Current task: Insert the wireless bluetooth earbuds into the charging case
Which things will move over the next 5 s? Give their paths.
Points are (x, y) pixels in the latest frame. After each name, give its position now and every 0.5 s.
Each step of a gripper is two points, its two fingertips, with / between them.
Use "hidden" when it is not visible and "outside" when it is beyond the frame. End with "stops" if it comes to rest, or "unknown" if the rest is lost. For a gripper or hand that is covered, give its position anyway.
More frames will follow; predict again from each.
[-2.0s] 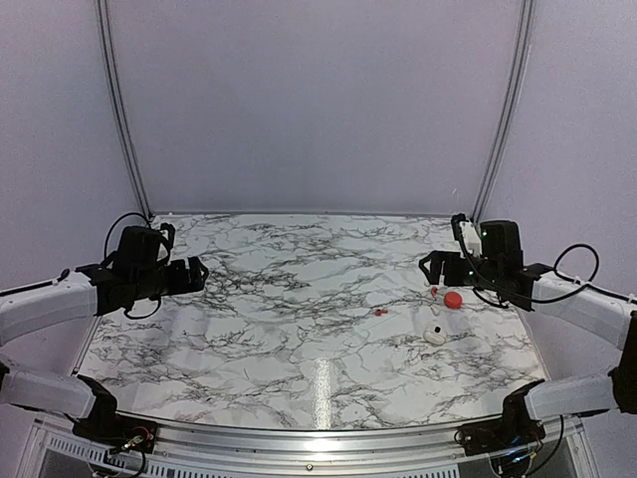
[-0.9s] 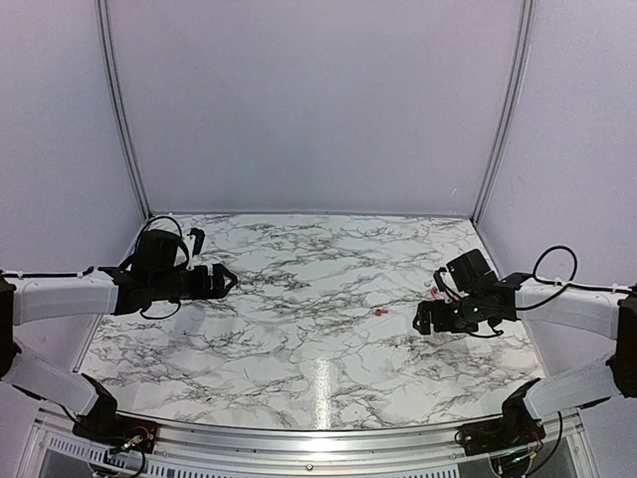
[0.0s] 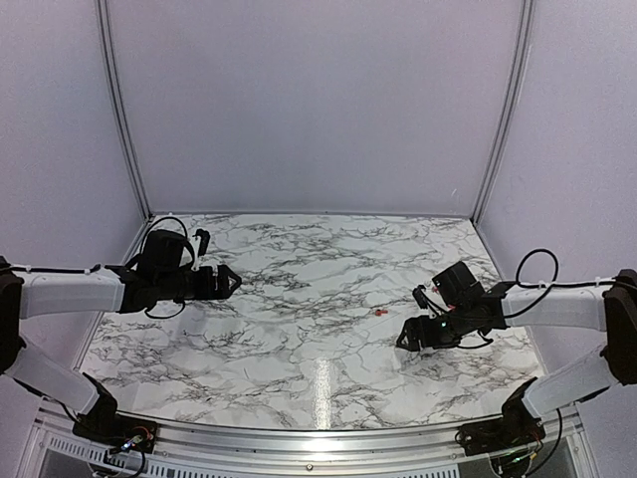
white earbud charging case: hidden hidden hidden hidden (316, 296) (310, 313) (304, 313) (285, 313) (269, 319) (274, 333) (277, 333)
robot's left gripper: (209, 284)/(239, 282) (209, 284)/(239, 282) (206, 281)/(236, 281) (206, 280)/(235, 290) (255, 288)/(278, 330) (291, 293)/(309, 332) (296, 296)/(310, 322) (285, 299)/(297, 329) (273, 298)/(276, 338) (282, 313)/(282, 355) (286, 313)/(285, 356)
robot's right gripper: (398, 344)/(424, 342) (403, 339)/(424, 335) (394, 336)/(411, 331) (363, 314)/(379, 311) (307, 306)/(321, 303) (295, 316)/(309, 314) (293, 317)/(306, 315) (289, 313)/(308, 307) (309, 317)/(301, 313) (293, 333)/(285, 332) (291, 335)/(284, 335)

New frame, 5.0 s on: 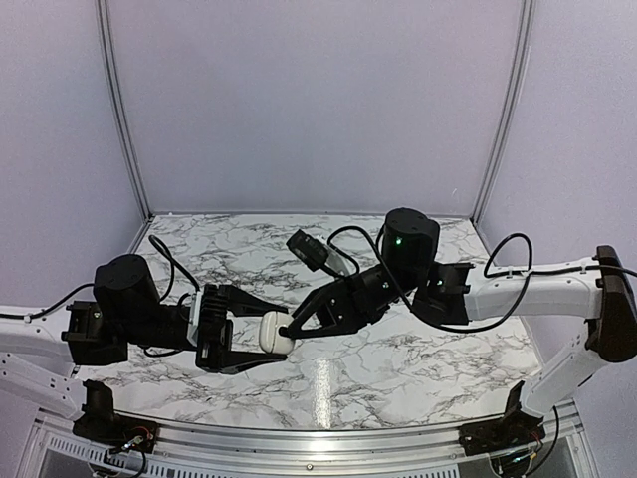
white earbud charging case: (277, 333) (280, 336) (285, 308) (292, 272) (297, 264) (299, 264) (295, 248) (290, 221) (274, 217) (268, 215) (267, 216)
robot's left gripper: (286, 313)/(285, 356) (289, 315)/(288, 358) (284, 292)/(288, 360) (261, 271)/(283, 324) (259, 242)/(285, 272) (263, 248)/(291, 267) (235, 240)/(264, 254) (236, 245)/(247, 270) (259, 242)/(263, 263) (262, 235)/(266, 254) (267, 234)/(271, 248)
robot's right gripper: (291, 335)/(284, 335) (288, 340)/(283, 340) (288, 339)/(283, 340) (298, 276)/(296, 275) (301, 270)/(301, 265) (302, 272)/(302, 267) (303, 275)/(302, 270) (300, 235)/(298, 229) (282, 228)/(280, 223) (275, 226)/(273, 220) (273, 225)/(271, 220)

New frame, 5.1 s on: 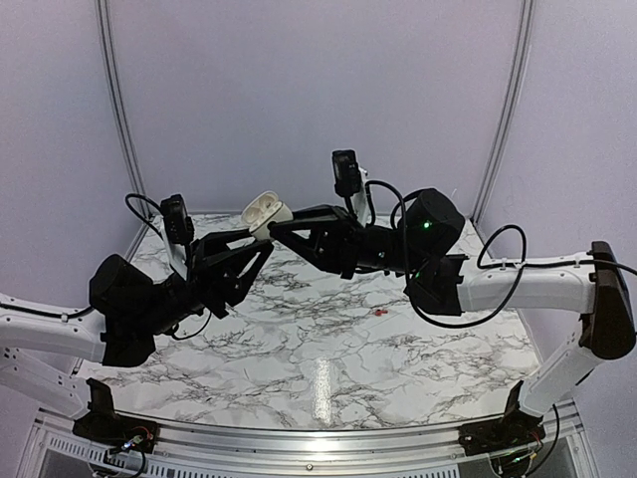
white earbud charging case: (267, 216) (267, 216) (267, 216) (265, 245) (270, 267) (277, 276) (277, 275) (277, 275) (277, 276) (280, 270) (279, 255)
robot's left gripper: (266, 232)/(270, 245) (267, 229)/(270, 238) (267, 230)/(269, 238) (253, 244)/(255, 254) (263, 276)/(265, 286) (270, 284)/(271, 294) (269, 283)/(270, 293) (269, 283)/(270, 293) (270, 284)/(271, 294) (267, 273)/(270, 293) (268, 260)/(269, 278)
robot's right gripper: (273, 229)/(272, 223) (273, 230)/(272, 224) (275, 231)/(273, 222) (288, 249)/(286, 230) (289, 289)/(285, 272) (289, 294)/(285, 281) (286, 296)/(284, 288) (287, 294)/(285, 286) (288, 291)/(287, 285) (291, 284)/(289, 278) (288, 269)/(286, 263)

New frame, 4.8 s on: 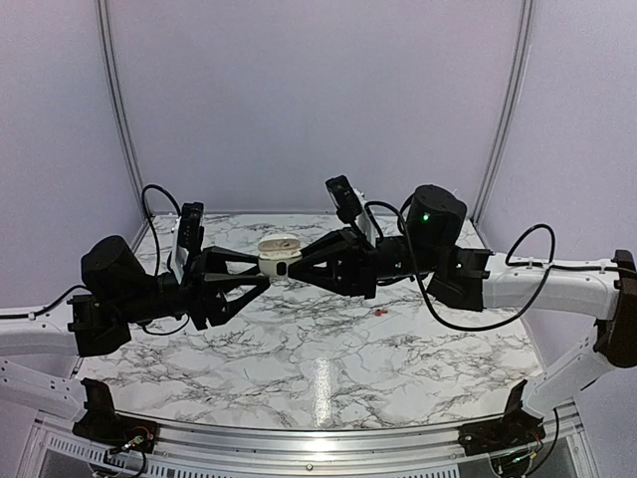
robot's left gripper: (266, 263)/(268, 282) (273, 260)/(275, 276) (275, 254)/(277, 270) (274, 251)/(276, 266) (277, 253)/(280, 268) (275, 252)/(277, 264) (274, 250)/(276, 265) (276, 251)/(278, 267) (276, 256)/(278, 271) stops

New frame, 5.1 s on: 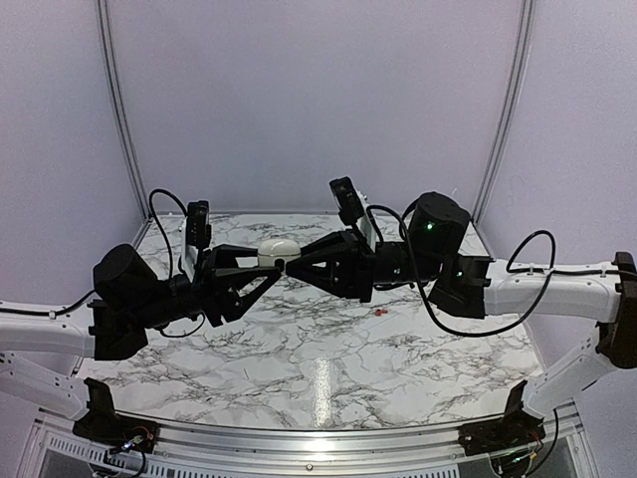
white earbud charging case: (280, 256) (280, 257) (280, 258) (280, 259) (280, 259) (280, 259) (280, 259) (280, 266) (280, 274) stops
robot's left gripper: (276, 256)/(278, 273) (276, 254)/(279, 274) (275, 254)/(278, 272) (275, 255)/(278, 267) (277, 258)/(279, 267) (278, 258)/(280, 269) (279, 261)/(281, 269) (276, 266)/(278, 275) (280, 279)/(281, 288) stops
robot's right gripper: (287, 268)/(286, 261) (287, 270)/(286, 263) (287, 271)/(286, 264) (287, 270)/(286, 264) (287, 271)/(286, 264) (287, 270)/(286, 264) (287, 270)/(286, 263) (294, 276)/(293, 253) (284, 271)/(287, 249) (291, 254)/(297, 237) (305, 248)/(313, 232)

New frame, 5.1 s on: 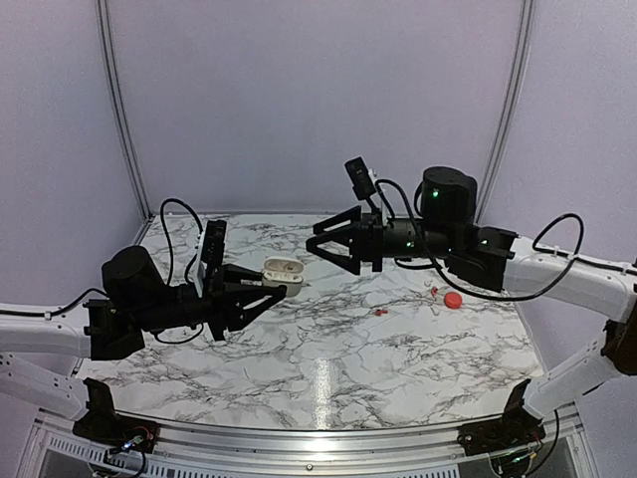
white earbud charging case: (283, 277) (281, 277) (283, 289) (288, 293) stops
robot's left gripper: (281, 283)/(283, 292) (277, 283)/(280, 292) (279, 293)/(282, 302) (283, 299)/(286, 308) (286, 303)/(289, 312) (286, 303)/(289, 312) (286, 301)/(289, 310) stops
robot's right gripper: (308, 245)/(315, 230) (390, 236)/(406, 234) (414, 272)/(432, 269) (418, 279)/(438, 273) (425, 286)/(445, 279) (425, 281)/(445, 274) (426, 275)/(443, 270) (423, 281)/(438, 277) (426, 282)/(434, 279) (422, 281)/(427, 280) (389, 283)/(394, 281)

